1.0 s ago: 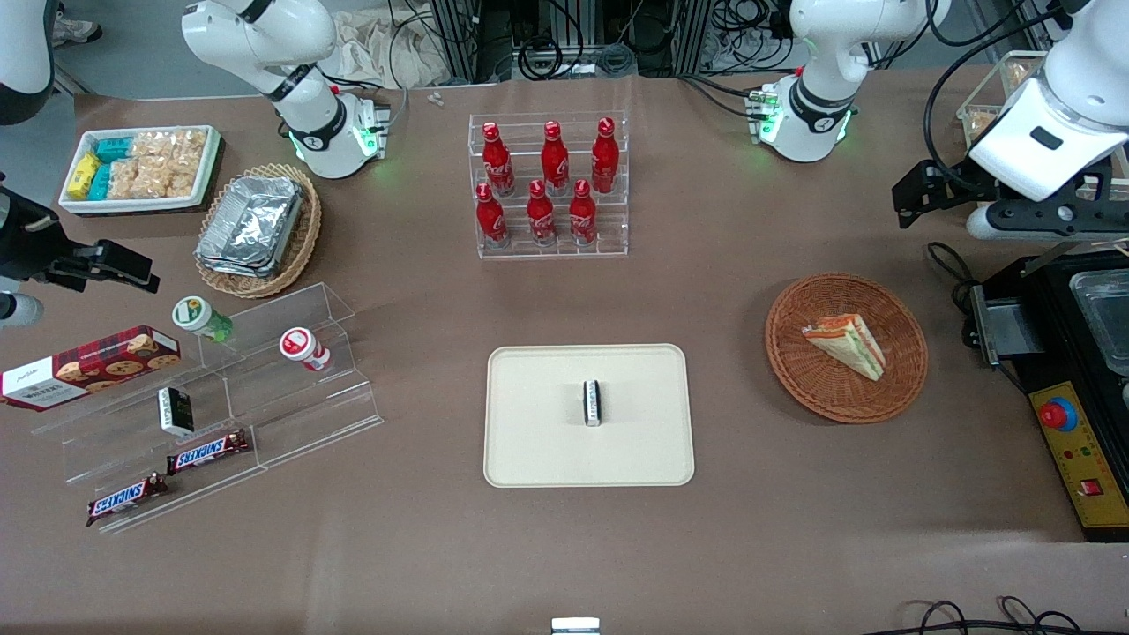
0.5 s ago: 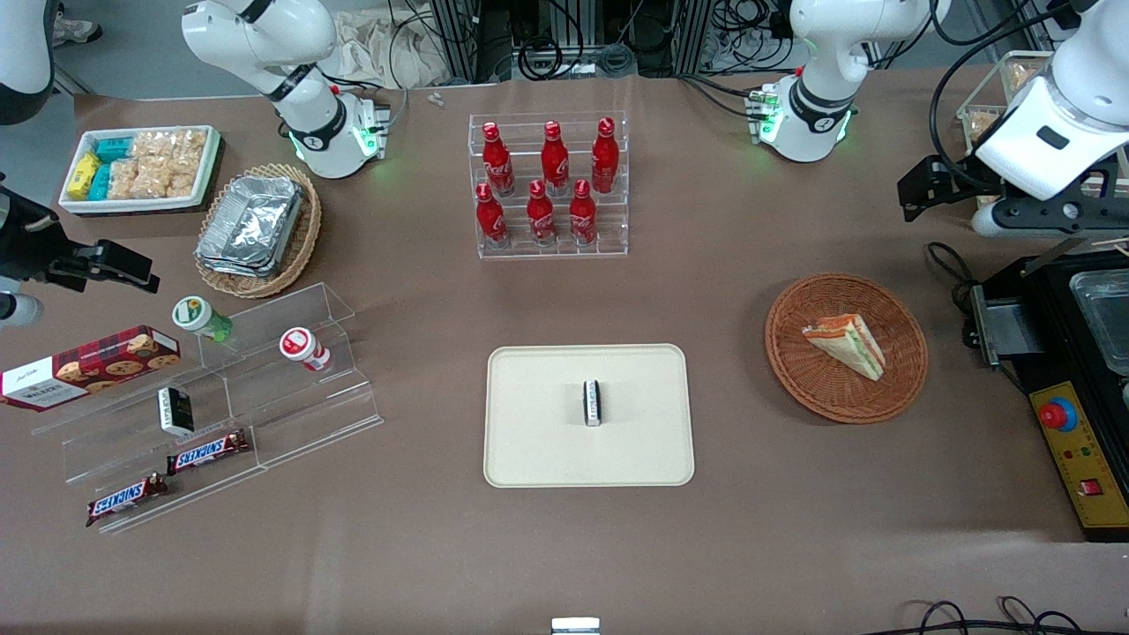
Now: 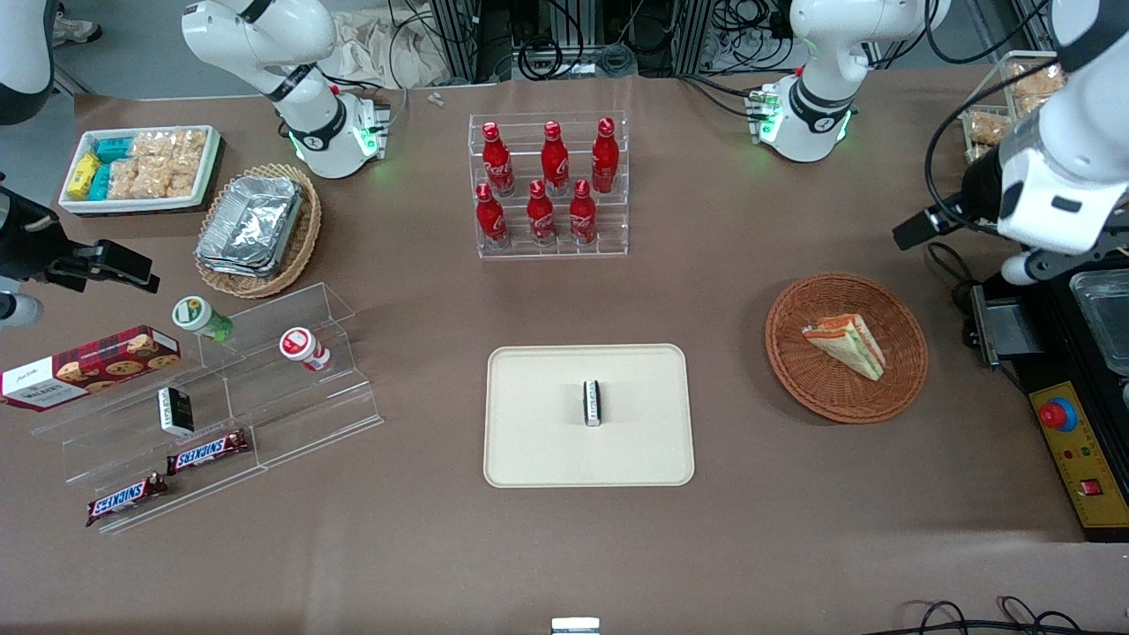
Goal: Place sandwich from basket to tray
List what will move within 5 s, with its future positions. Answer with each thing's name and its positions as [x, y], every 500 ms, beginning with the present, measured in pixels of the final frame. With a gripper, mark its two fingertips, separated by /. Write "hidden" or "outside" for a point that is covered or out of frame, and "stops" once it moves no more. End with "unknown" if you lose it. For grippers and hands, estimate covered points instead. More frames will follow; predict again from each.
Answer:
triangular sandwich: [847, 342] [847, 342] [847, 342] [847, 342] [847, 343] [838, 338] [774, 333] [691, 358] [669, 383] stops
gripper: [902, 245]/[965, 216] [902, 311]/[941, 272] [850, 341]/[879, 305] [838, 352]/[866, 317] [834, 351]/[855, 326] [852, 333]/[862, 322] [732, 299]/[743, 297] [671, 323]/[681, 323] [653, 372]/[662, 372] [638, 375]/[673, 376] [658, 353]/[711, 352]

